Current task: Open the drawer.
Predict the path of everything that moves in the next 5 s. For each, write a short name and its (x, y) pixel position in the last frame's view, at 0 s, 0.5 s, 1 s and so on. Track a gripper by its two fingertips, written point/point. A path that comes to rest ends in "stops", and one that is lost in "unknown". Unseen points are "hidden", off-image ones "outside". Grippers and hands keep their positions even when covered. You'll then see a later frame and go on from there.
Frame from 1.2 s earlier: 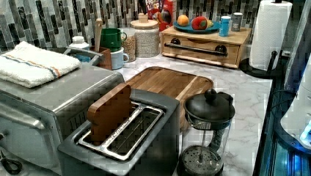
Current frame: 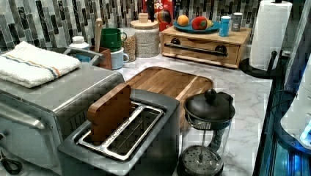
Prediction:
wooden drawer with black handle: (203, 45) (203, 45) (203, 45) (203, 45) (203, 45) (203, 45) (203, 45) (203, 45) (203, 46) (203, 46) (197, 52)
black robot gripper: (152, 22)/(176, 16) (168, 26)/(185, 20) (180, 29)/(192, 23) (183, 31)/(195, 25) (183, 40)/(194, 34) (184, 52)/(194, 44) (182, 56)/(193, 48) (179, 57)/(191, 50) (178, 58)/(190, 52) (175, 60)/(188, 54) (166, 70)/(180, 63)

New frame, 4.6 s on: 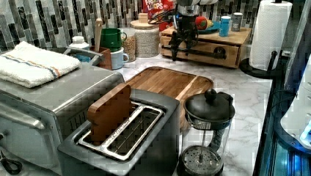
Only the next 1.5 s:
wooden drawer with black handle: (202, 47) (196, 54) (191, 58) (190, 59)
black robot gripper: (174, 61)/(187, 55) (164, 72)/(178, 65) (159, 79)/(173, 70) (156, 81)/(171, 71)

